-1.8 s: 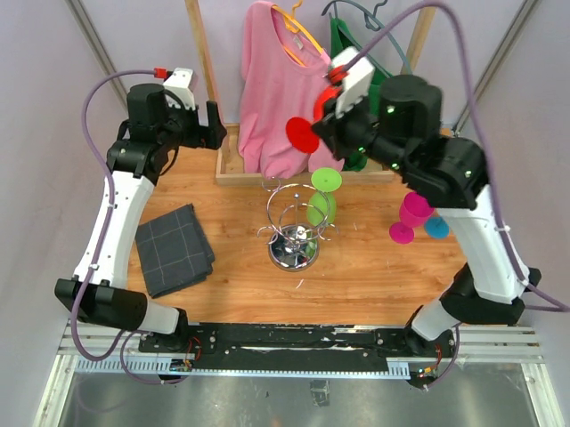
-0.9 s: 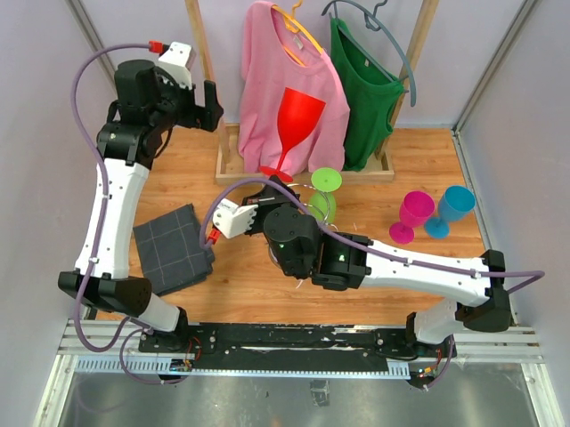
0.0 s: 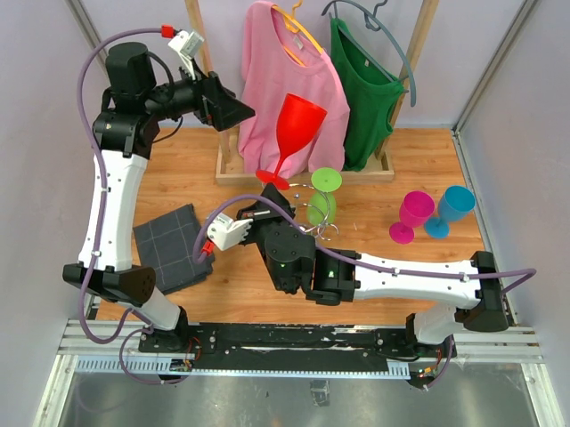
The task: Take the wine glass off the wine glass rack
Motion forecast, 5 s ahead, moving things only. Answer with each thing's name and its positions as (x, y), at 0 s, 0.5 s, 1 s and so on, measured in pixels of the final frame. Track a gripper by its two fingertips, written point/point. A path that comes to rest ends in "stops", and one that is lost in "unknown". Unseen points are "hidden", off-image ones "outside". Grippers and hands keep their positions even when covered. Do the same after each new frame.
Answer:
red wine glass: (295, 135) (291, 136) (285, 140) (286, 145) (286, 145) (286, 146) (291, 145) (298, 146) (297, 150) (294, 153) (291, 156)
robot's left gripper: (235, 96)/(254, 110) (255, 107)/(262, 124) (286, 119)/(290, 136) (296, 125)/(299, 140) (297, 126)/(299, 141) (297, 127)/(298, 142) (303, 126)/(305, 144) (311, 128)/(315, 151) (306, 130)/(312, 154) (303, 134)/(309, 158) (302, 138)/(308, 161)
robot's right gripper: (267, 184)/(268, 183) (263, 186)/(263, 185) (256, 190)/(257, 190) (252, 193)/(252, 191) (254, 199)/(267, 175) (274, 194)/(307, 166) (372, 113)/(431, 101) (384, 80)/(446, 81) (236, 107)/(288, 73) (251, 18)/outside (414, 22)/(475, 13)

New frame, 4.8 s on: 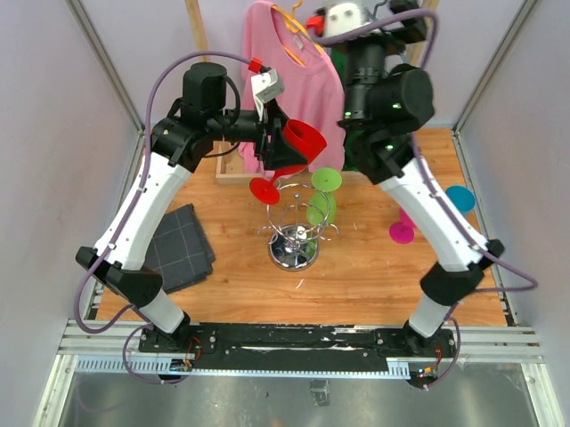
red wine glass: (291, 156) (290, 158) (288, 160) (282, 160) (279, 157) (280, 158) (281, 159) (321, 146) (374, 156) (399, 175) (408, 206)
robot's left gripper: (302, 136)/(308, 160) (301, 138)/(307, 162) (300, 141)/(306, 165) (293, 140)/(300, 167) (292, 136)/(299, 165) (294, 138)/(301, 168) (294, 140)/(301, 170) (289, 130)/(300, 166) (283, 123)/(297, 158) stops
robot's right gripper: outside (433, 74)/(489, 79) (344, 120)/(380, 124) (329, 128)/(351, 137) (317, 144)/(336, 152) (309, 147)/(326, 153) (311, 151)/(312, 151) (350, 139)/(351, 139) (418, 155)/(419, 155) (429, 176)/(429, 176) (437, 195)/(438, 195)

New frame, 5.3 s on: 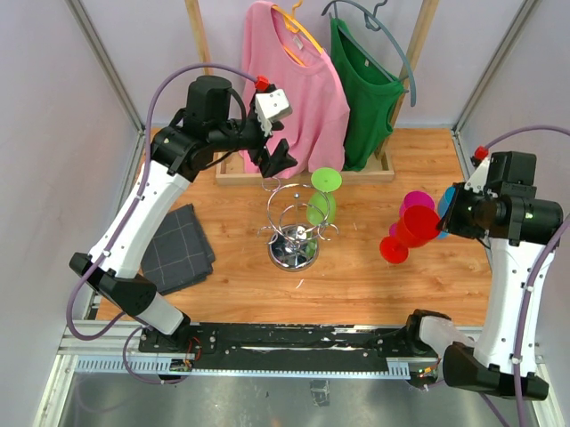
red wine glass: (412, 232) (428, 251) (445, 246) (452, 251) (455, 253) (455, 255) stops
robot's left gripper: (284, 128)/(298, 162) (283, 132)/(297, 166) (282, 133)/(296, 167) (283, 128)/(296, 162) (285, 127)/(298, 161) (284, 128)/(297, 162) (284, 129)/(297, 163) (283, 129)/(299, 160) (267, 121)/(290, 144) (257, 122)/(282, 142) (257, 122)/(283, 142)
robot's right gripper: (439, 227)/(440, 227) (454, 246)/(454, 247) (471, 244)/(472, 244) (477, 250)/(477, 251) (479, 254)/(480, 255) (474, 253)/(483, 260) (471, 242)/(496, 261) (494, 190)/(517, 207) (384, 158)/(406, 167) (350, 166)/(364, 177) (342, 176)/(351, 187)

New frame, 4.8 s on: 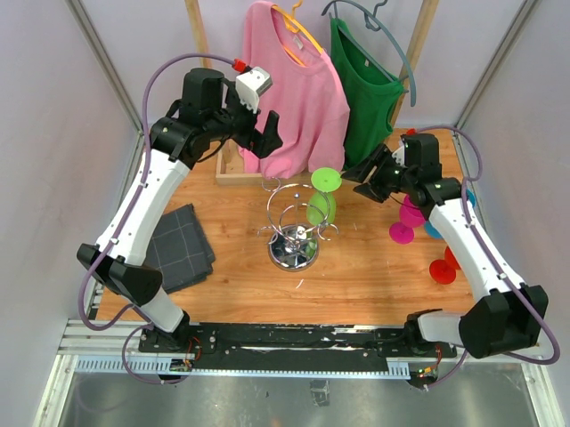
green wine glass: (323, 197) (323, 197) (323, 197) (323, 197) (326, 196) (324, 193) (326, 192) (336, 190) (357, 183) (388, 154) (381, 139)
robot's left gripper: (257, 122)/(283, 142) (257, 122)/(283, 142) (258, 122)/(283, 142) (259, 123)/(283, 144) (259, 123)/(284, 144) (259, 124)/(284, 145) (259, 124)/(284, 145) (260, 124)/(284, 145) (260, 124)/(284, 145) (259, 124)/(283, 144) (246, 117)/(275, 131)
robot's right gripper: (343, 176)/(354, 188) (339, 180)/(346, 190) (336, 179)/(341, 187) (336, 183)/(338, 187) (335, 181)/(335, 181) (334, 178)/(334, 179) (336, 178)/(336, 179) (343, 178)/(343, 178) (369, 173)/(369, 174) (416, 146)/(416, 147) (401, 136)/(401, 136)

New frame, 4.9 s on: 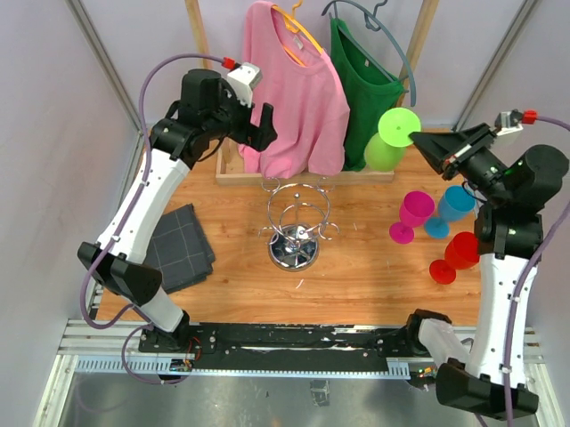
green wine glass: (391, 141) (311, 127) (273, 117) (276, 156) (274, 139) (263, 137) (260, 135) (257, 135) (259, 135) (260, 134) (261, 127)
robot's left gripper: (248, 119)/(276, 134) (222, 112)/(250, 118) (193, 114)/(223, 121) (193, 114)/(224, 121) (201, 103)/(229, 115) (216, 108)/(238, 128) (233, 123)/(244, 144) (259, 123)/(265, 142) (264, 124)/(267, 138) (266, 122)/(269, 137) (266, 114)/(270, 130)
robot's right gripper: (411, 134)/(411, 135) (331, 120)/(331, 121) (279, 119)/(279, 119) (269, 199)/(269, 198) (255, 191)/(255, 190) (250, 186)/(250, 185) (248, 184)/(248, 183) (244, 184)/(244, 183) (243, 183)/(243, 182) (241, 189)/(252, 166) (249, 211)/(273, 182)

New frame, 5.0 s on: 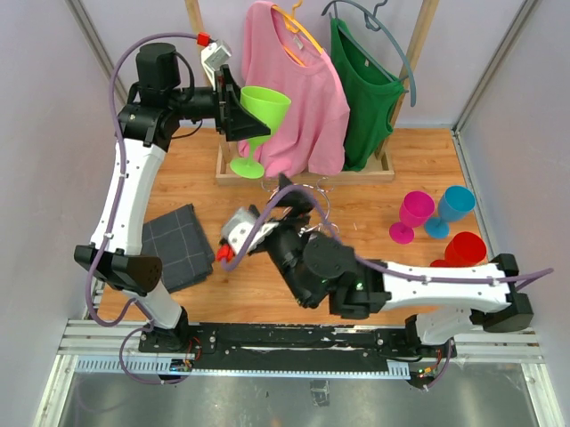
green wine glass: (261, 126) (256, 130) (250, 138) (245, 145) (243, 147) (242, 148) (275, 130) (359, 157) (410, 211) (414, 246) (417, 253)
robot's left gripper: (266, 114)/(270, 129) (260, 116)/(268, 135) (252, 119)/(261, 143) (247, 131)/(256, 159) (248, 132)/(257, 161) (249, 132)/(257, 161) (244, 126)/(257, 162) (239, 124)/(256, 157) stops
robot's right gripper: (252, 203)/(279, 173) (301, 64)/(355, 50) (293, 91)/(325, 91) (284, 112)/(302, 119) (273, 134)/(291, 140) (266, 141)/(276, 144) (287, 134)/(287, 134) (402, 141)/(402, 141) (442, 210)/(443, 210) (439, 248)/(440, 249) (440, 256)/(441, 257)

